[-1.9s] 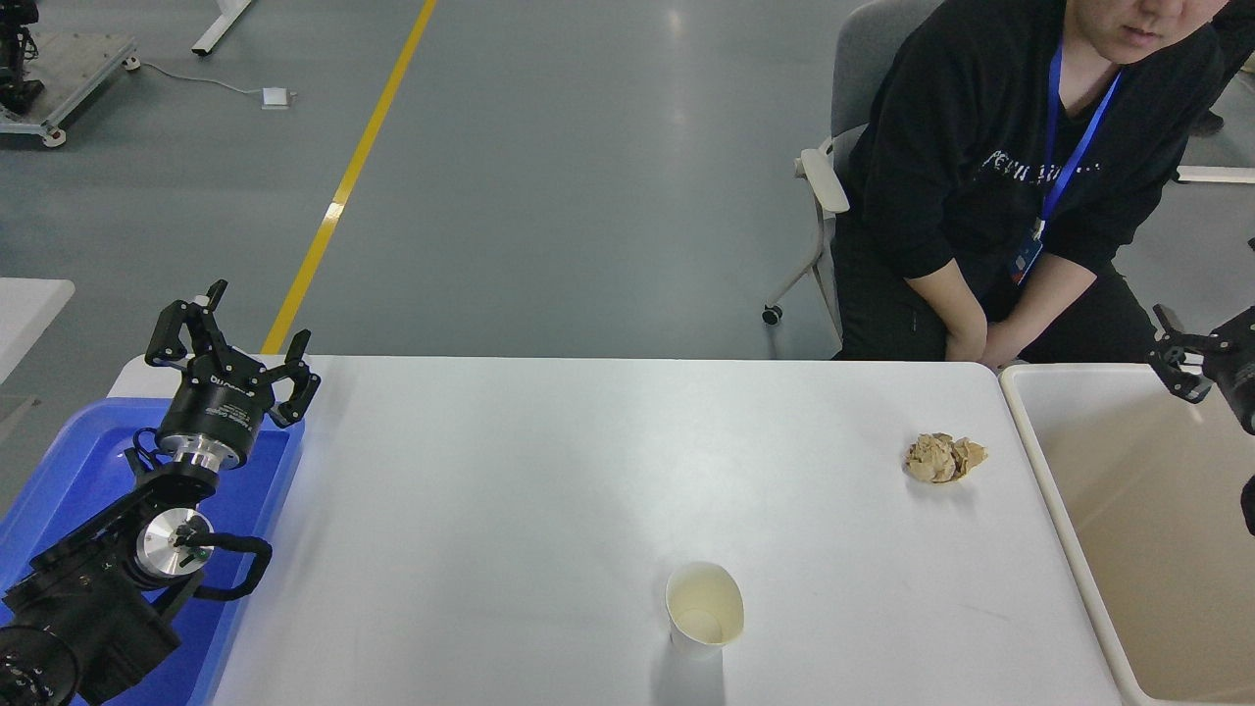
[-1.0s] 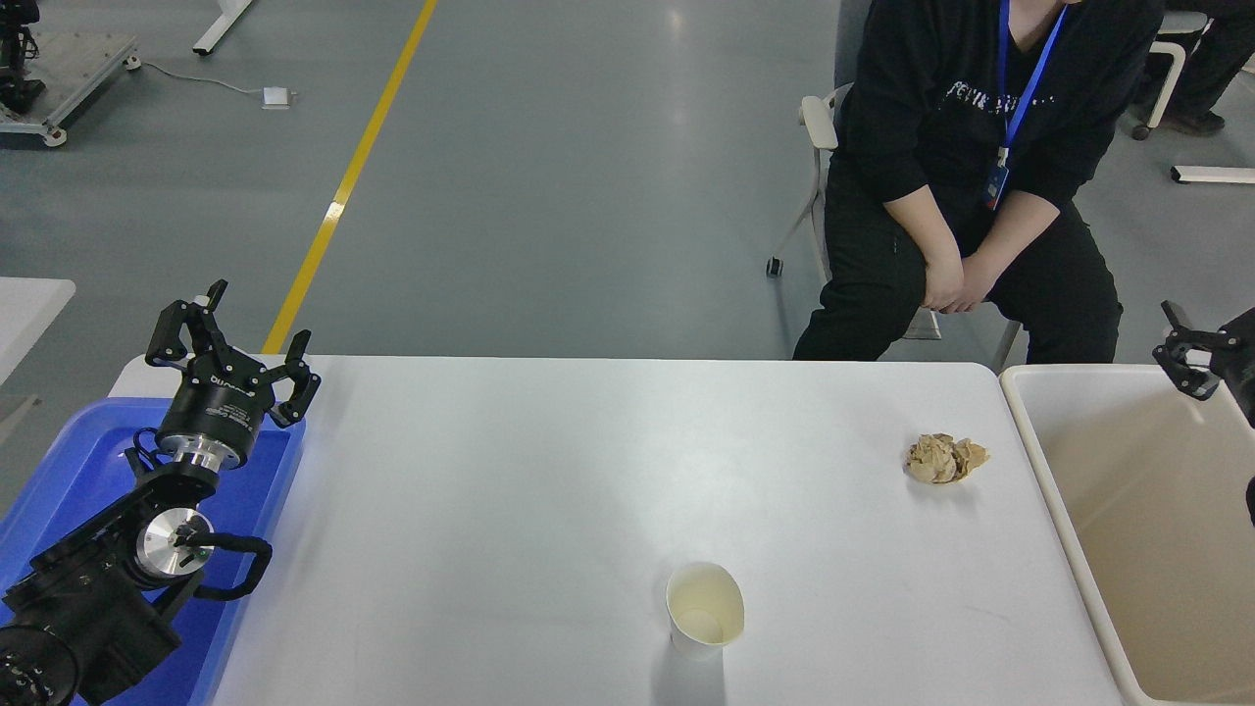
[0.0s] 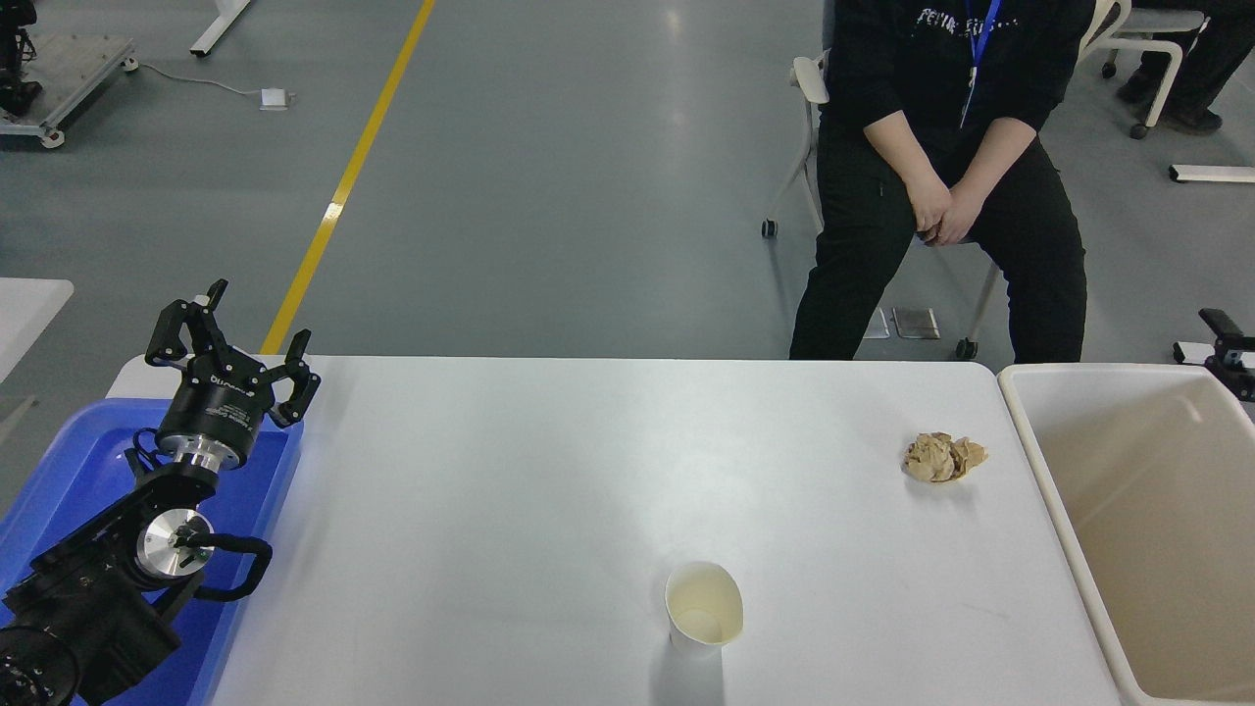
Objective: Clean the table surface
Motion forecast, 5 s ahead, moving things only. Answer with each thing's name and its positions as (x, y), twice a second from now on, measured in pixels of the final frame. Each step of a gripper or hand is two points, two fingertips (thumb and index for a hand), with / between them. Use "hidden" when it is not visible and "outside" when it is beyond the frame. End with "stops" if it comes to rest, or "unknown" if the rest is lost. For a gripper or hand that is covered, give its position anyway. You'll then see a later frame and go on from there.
white paper cup: (704, 612) (704, 612) (704, 612) (704, 612) (704, 612) (704, 612) (704, 612) (704, 612) (704, 612) (698, 602) (681, 562)
right gripper: (1202, 312)/(1253, 265) (1096, 230)/(1081, 154) (825, 378)/(847, 370) (741, 515)/(771, 526) (743, 583)/(772, 599) (753, 585)/(778, 598) (679, 581)/(702, 593) (658, 575)/(680, 586) (681, 581)/(701, 592) (701, 574)/(725, 589) (696, 537)/(723, 548)
left hand: (949, 216)/(935, 235) (943, 192)/(935, 212) (907, 174)/(891, 195) (900, 171)/(882, 192) stops
right hand: (935, 227)/(926, 243) (937, 198)/(929, 216) outside outside outside outside outside outside outside outside outside

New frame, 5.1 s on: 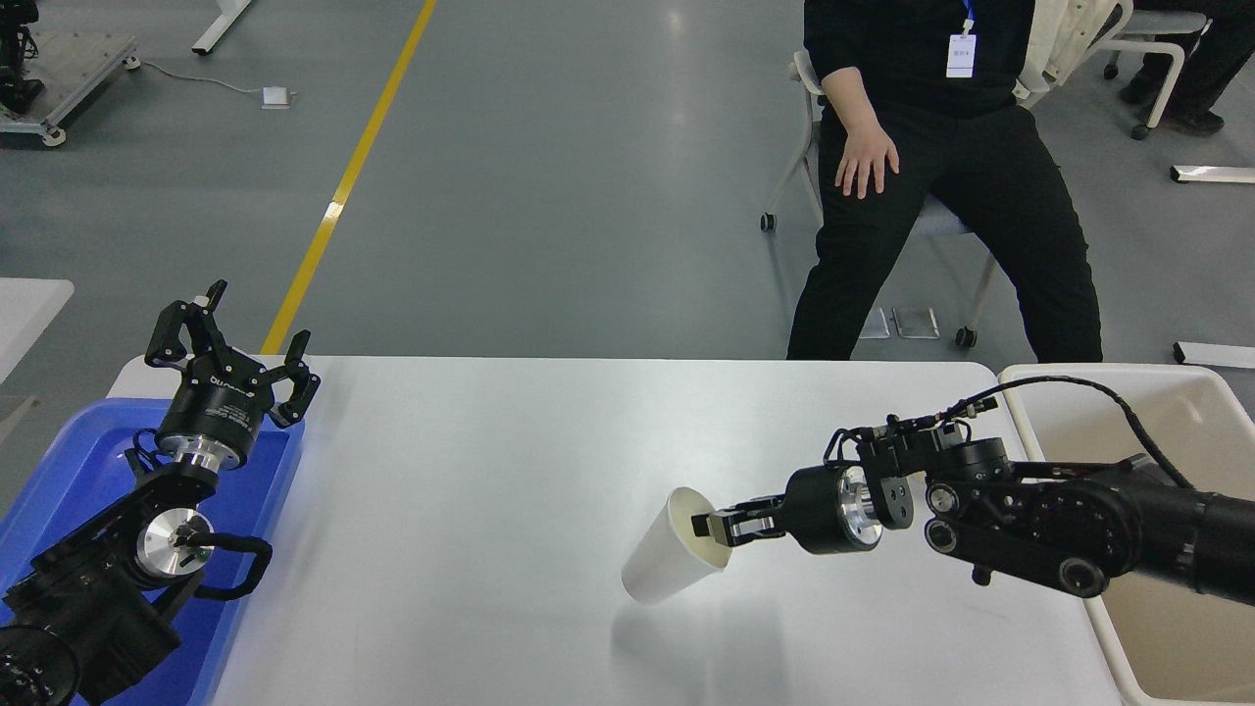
white paper cup: (675, 547) (702, 319) (934, 129) (1228, 122) hidden (1238, 451) (1212, 498) hidden hidden hidden hidden
right gripper: (692, 524)/(720, 533) (732, 308)/(757, 314) (969, 141)/(986, 149) outside outside outside (1228, 488)/(1242, 494) (1237, 495)/(1253, 483) (1249, 529)/(1253, 490) outside (1127, 102)/(1212, 20)
left hand: (898, 171)/(881, 192) (912, 159)/(910, 180) stops
right hand: outside (1007, 158)/(1015, 168) (996, 145)/(996, 161) (980, 155)/(982, 167) stops

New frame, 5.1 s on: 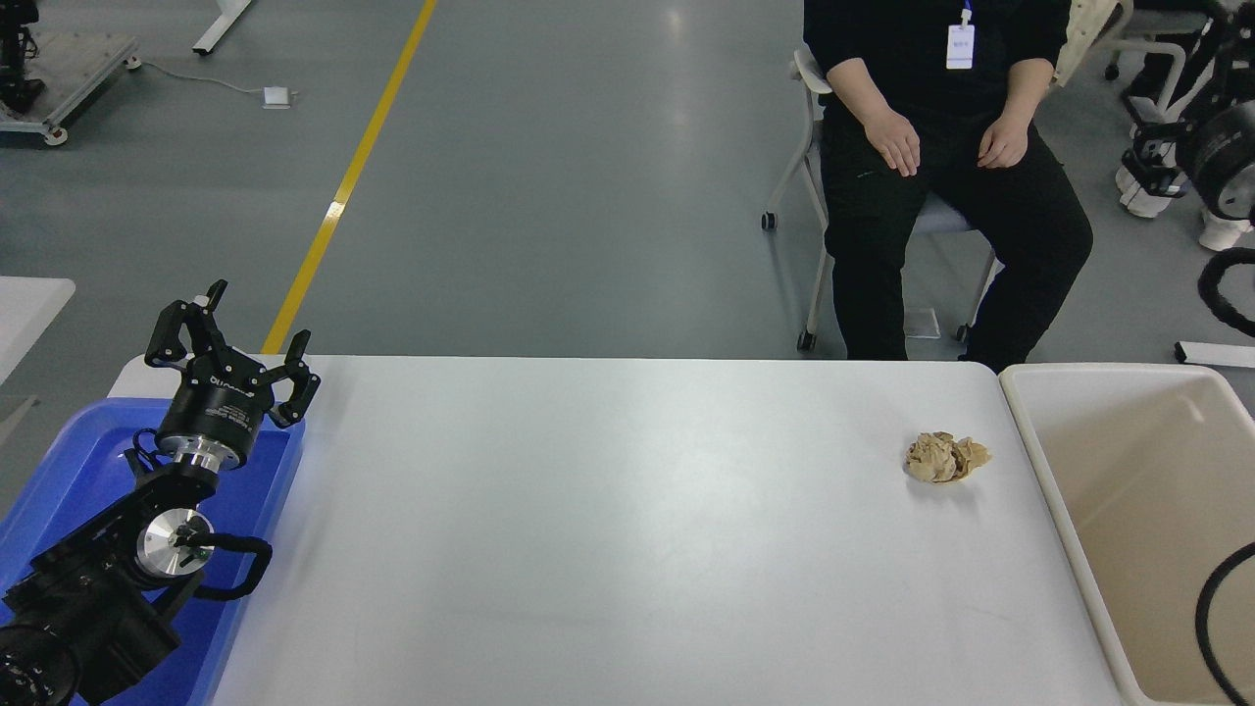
right gripper: (1127, 102)/(1212, 20) (1031, 222)/(1100, 144) (1031, 245)/(1102, 175) (1078, 227)/(1156, 155) (1032, 204)/(1073, 163) (949, 298)/(965, 302) (910, 402)/(923, 420) (894, 448)/(909, 468) (883, 461)/(897, 484) (886, 463)/(900, 488) (896, 466)/(911, 493)

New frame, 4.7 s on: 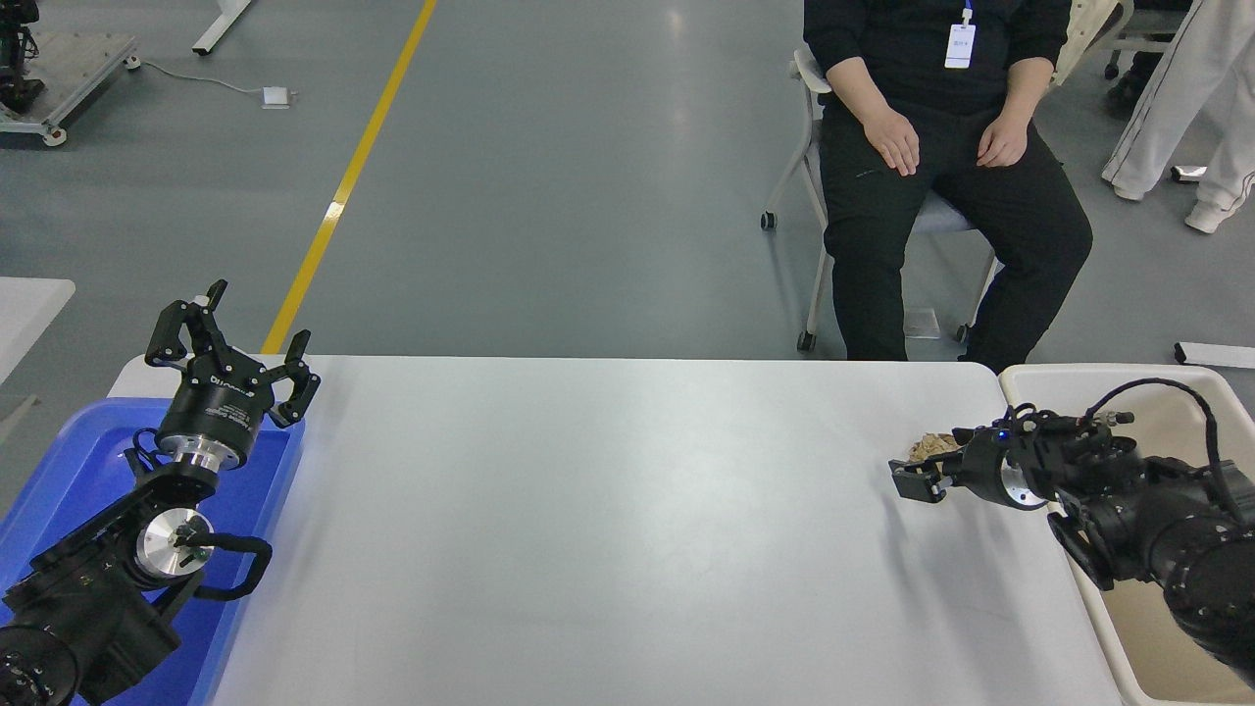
crumpled brown paper ball: (943, 459) (941, 457) (937, 461) (933, 452) (941, 369) (1001, 219) (1131, 171) (1156, 330) (1170, 477) (1162, 515) hidden
right gripper: (890, 465)/(906, 490) (900, 467)/(914, 494) (907, 465)/(918, 491) (912, 449)/(922, 474) (923, 358)/(932, 377) (993, 197)/(1005, 213) (1129, 144)/(1144, 163) (1150, 306)/(1165, 303) (1162, 457)/(1175, 433) (1152, 500)/(1162, 467) (1150, 458)/(1162, 438)

